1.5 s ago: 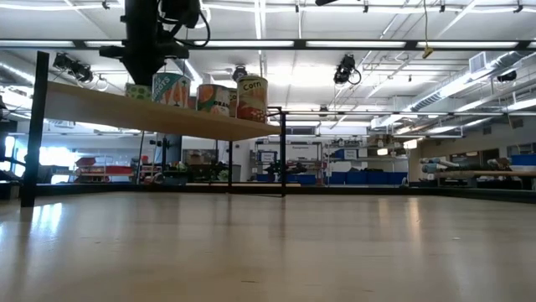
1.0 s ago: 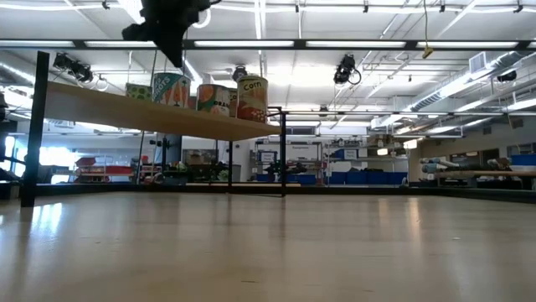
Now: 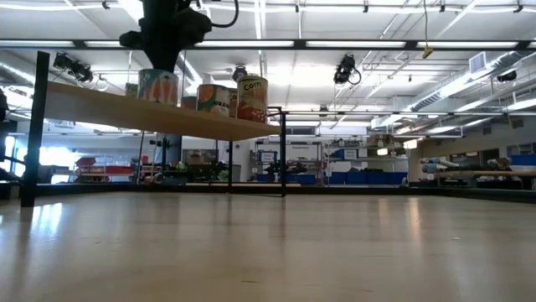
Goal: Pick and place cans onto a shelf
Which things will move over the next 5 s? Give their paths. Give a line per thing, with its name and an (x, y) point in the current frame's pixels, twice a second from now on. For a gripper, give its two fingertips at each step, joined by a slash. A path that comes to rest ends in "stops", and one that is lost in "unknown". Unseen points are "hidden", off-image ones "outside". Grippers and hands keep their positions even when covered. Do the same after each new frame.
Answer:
peaches can: hidden hidden hidden hidden hidden hidden (388, 141) (335, 141) (281, 141) (250, 141) (251, 143)
robot's left gripper: (167, 83)/(167, 83) (172, 84)/(172, 83) (171, 83)/(172, 83) (167, 75)/(168, 75) outside outside outside (197, 24)/outside (165, 119)/(131, 93) (212, 105)/(169, 44) (279, 106)/(259, 59)
robot's right gripper: outside outside outside outside outside/(399, 13) outside outside/(362, 50) (392, 24)/(346, 56) outside/(382, 30) outside/(385, 30) outside/(395, 30)

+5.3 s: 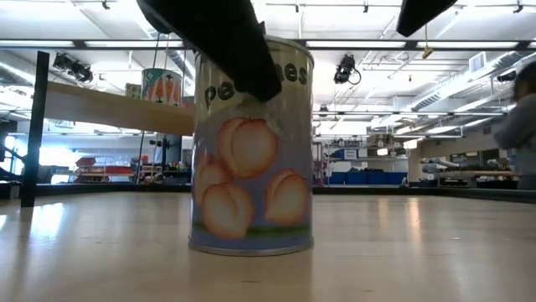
peaches can: (252, 146) hidden (112, 10) (92, 37) (81, 63) (80, 70) (78, 72) (78, 72) (79, 73) (83, 74) (85, 74)
robot's left gripper: (278, 112)/(267, 86) outside outside (92, 37)/(95, 24) (89, 57)/(95, 51) (93, 60)/(100, 54) (93, 62)/(102, 57) (81, 45)/(92, 32) (85, 58)/(86, 57) (89, 62)/(89, 62) (91, 56)/(94, 55)
robot's right gripper: outside/(403, 30) outside outside/(343, 18) (356, 7)/(352, 27) (346, 13)/(345, 31) (346, 1)/(344, 27) outside/(347, 23) stops

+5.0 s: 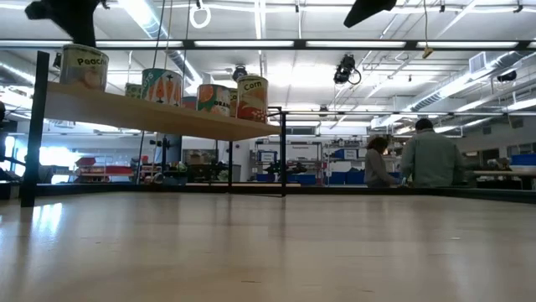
peaches can: hidden hidden hidden hidden hidden hidden (484, 75) (416, 110) (332, 153) (312, 161) (284, 159)
robot's left gripper: (91, 56)/(94, 55) outside outside outside outside outside outside outside outside outside outside
robot's right gripper: outside/(346, 25) outside outside outside outside outside outside (353, 101)/(387, 118) (301, 130)/(350, 156) (400, 40)/(373, 83) (374, 134)/(330, 136)

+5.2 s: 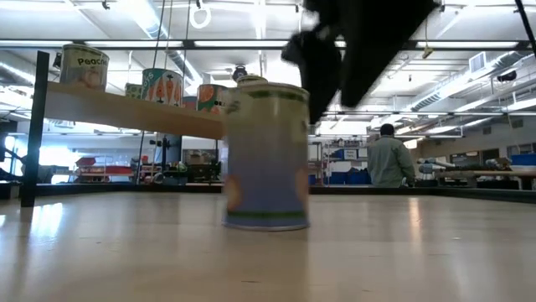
peaches can: (266, 157) (255, 155) (255, 155) (292, 154) (229, 96) (166, 38) (117, 9) (99, 34) (94, 57) stops
robot's left gripper: outside (159, 31)/outside (225, 145)/(199, 136) (291, 126)/(292, 102) (320, 123)/(327, 106) (225, 14)/outside outside (129, 22)/(102, 7) (127, 47)/(95, 35) (124, 49)/(90, 36) (122, 52)/(89, 41)
robot's right gripper: (352, 112)/(315, 126) outside/(408, 13) outside outside outside outside outside outside outside/(312, 0) outside/(301, 6) outside/(301, 6)

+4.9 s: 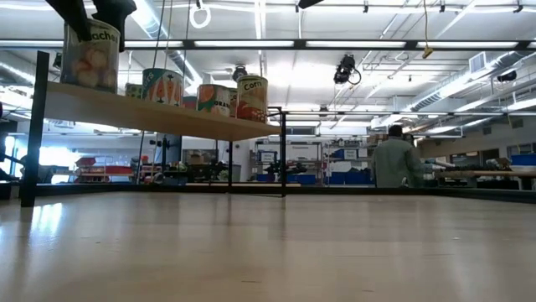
robot's left gripper: (121, 52)/(88, 41) (121, 51)/(90, 40) (124, 52)/(93, 42) (127, 51)/(97, 40) outside outside outside outside outside outside outside
robot's right gripper: outside/(301, 6) outside/(298, 3) outside/(298, 3) outside/(298, 2) outside outside outside (405, 2)/(404, 5) outside (435, 4)/(433, 8) (439, 17)/(437, 21)

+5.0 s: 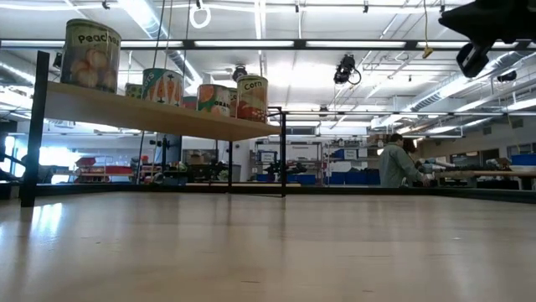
robot's right gripper: (439, 17)/(437, 21) (426, 36)/(425, 38) (417, 47)/(416, 50) (413, 59)/(412, 61) (416, 53)/(414, 56) stops

